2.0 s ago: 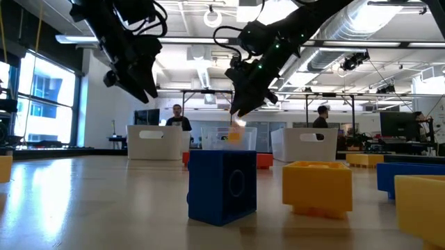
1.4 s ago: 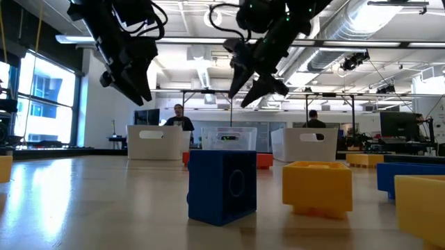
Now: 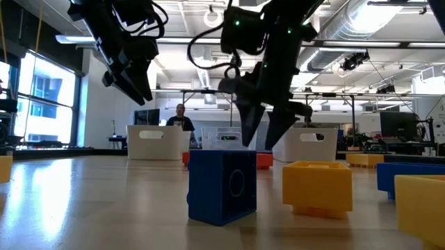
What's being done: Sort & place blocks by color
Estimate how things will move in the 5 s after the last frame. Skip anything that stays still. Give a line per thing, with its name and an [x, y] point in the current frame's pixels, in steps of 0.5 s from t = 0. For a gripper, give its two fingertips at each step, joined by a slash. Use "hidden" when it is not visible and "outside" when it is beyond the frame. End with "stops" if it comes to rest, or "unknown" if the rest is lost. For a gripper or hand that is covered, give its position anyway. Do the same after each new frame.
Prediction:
red block: [259, 160] [260, 160] [265, 153] [268, 114] [285, 111] [302, 127] hidden hidden hidden hidden hidden
robot's left gripper: [144, 103]/[151, 100] [145, 103]/[152, 100] [145, 103]/[152, 100] [145, 103]/[151, 100] [140, 105]/[148, 101] [126, 109]/[137, 103] [111, 109]/[126, 102] [63, 109]/[84, 101] [4, 100]/[32, 95] outside outside
robot's right gripper: [247, 147]/[266, 150] [249, 166]/[269, 167] [258, 164]/[266, 165] [259, 117]/[267, 118] [285, 111]/[291, 111] [302, 132]/[307, 131] [301, 133]/[310, 130] [302, 133]/[309, 130] [296, 120]/[303, 117] [294, 109]/[301, 107] [294, 109]/[301, 107]

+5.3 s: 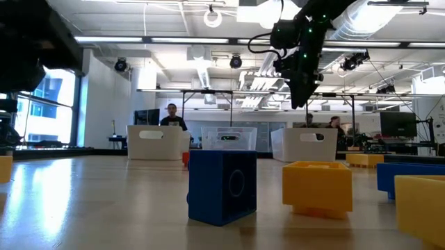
blue block: hidden hidden hidden hidden [127, 88] [141, 87] [152, 96] [152, 117] [154, 126] hidden hidden
yellow block: [3, 170] [3, 170] [6, 172] [8, 172] [12, 173] stops
robot's left gripper: outside outside outside outside/[8, 185] [125, 107]/[137, 100] [153, 89]/[160, 85] [153, 97]/[158, 95] [153, 121]/[158, 120] [156, 126]/[161, 126] [155, 125]/[163, 124] [155, 103]/[161, 101]
robot's right gripper: [294, 109]/[300, 107] [292, 109]/[298, 107] [292, 109]/[298, 107] [290, 108]/[296, 108] [280, 103]/[287, 106] [266, 92]/[278, 99] [263, 81]/[281, 91] [268, 69]/[290, 81] [286, 70]/[310, 81] [298, 53]/[327, 70] [314, 68]/[342, 79]

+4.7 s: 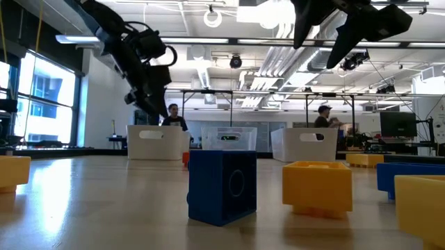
long yellow block: [364, 160] [364, 160] [364, 160] [364, 160] [364, 160] [364, 160] [364, 160] [369, 160] [328, 135] [290, 99] [273, 60]
robot's left gripper: [157, 115]/[165, 114] [152, 99]/[158, 97] [153, 99]/[156, 96] [155, 99]/[158, 95] [160, 97]/[165, 93] [160, 97]/[166, 93] [160, 97]/[166, 93] [163, 96]/[169, 92] [163, 96]/[170, 91] [185, 84]/[187, 75] [219, 49]/[214, 44]
robot's right gripper: [297, 52]/[326, 69] [334, 82]/[360, 85] [343, 94]/[363, 91] [350, 96]/[364, 89] [364, 120]/[378, 115] [355, 145]/[373, 143] [356, 158]/[375, 157] [368, 167]/[383, 167] [348, 153]/[356, 156] [272, 90]/[277, 98] [260, 33]/[260, 46]

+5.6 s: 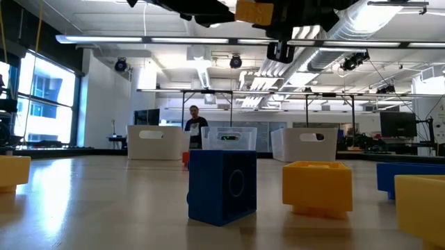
long yellow block: [254, 12] [237, 15] [230, 20] [230, 17] [227, 27] [224, 42] [218, 69] [219, 103] [222, 121] hidden hidden
robot's left gripper: [235, 20]/[229, 15] [235, 19]/[228, 14] [234, 19]/[225, 14] [233, 16]/[228, 14] [230, 20]/[227, 18] [225, 36]/[222, 35] [215, 60]/[214, 60] [216, 99]/[216, 99] [219, 117]/[220, 117] [218, 117]/[220, 118] [210, 110]/[215, 110]
robot's right gripper: [255, 7]/[254, 21] [238, 9]/[236, 24] [230, 14]/[228, 27] [230, 10]/[229, 24] [231, 9]/[229, 28] [225, 22]/[224, 46] [229, 41]/[230, 60] [231, 53]/[234, 70] [232, 56]/[235, 73] [233, 65]/[237, 79] [236, 70]/[240, 84]

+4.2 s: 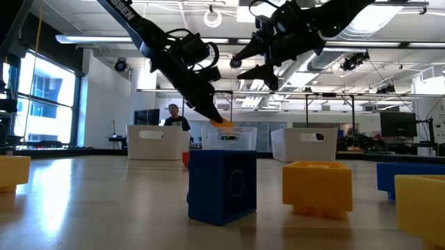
red block: [197, 159] [197, 159] [197, 159] [197, 159] [197, 159] [197, 159] [197, 159] [197, 159] [197, 159] [196, 158] [202, 141]
robot's left gripper: [218, 118]/[219, 119] [216, 118]/[220, 118] [206, 95]/[212, 94] [174, 74]/[181, 68] [159, 85]/[165, 77] [145, 99]/[151, 92] [122, 89]/[127, 85] stops
robot's right gripper: [233, 62]/[236, 78] [234, 66]/[238, 81] [236, 70]/[240, 84] [241, 81]/[245, 93] [228, 74]/[227, 83] [203, 63]/[203, 71] [194, 88]/[193, 95] [196, 124]/[195, 129] [203, 154]/[202, 155] [204, 166]/[204, 166] [209, 155]/[209, 156]

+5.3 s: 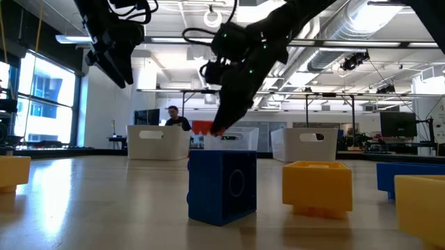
red block: [207, 128] [232, 106] [280, 115] hidden hidden hidden hidden hidden hidden hidden hidden
robot's right gripper: [213, 133]/[214, 135] [237, 110]/[239, 110] [282, 117]/[285, 117] [300, 122]/[305, 122] [297, 122]/[311, 121] [286, 103]/[303, 107] [288, 82]/[311, 91] [307, 58]/[339, 75] [351, 87]/[387, 109] [409, 144]/outside outside

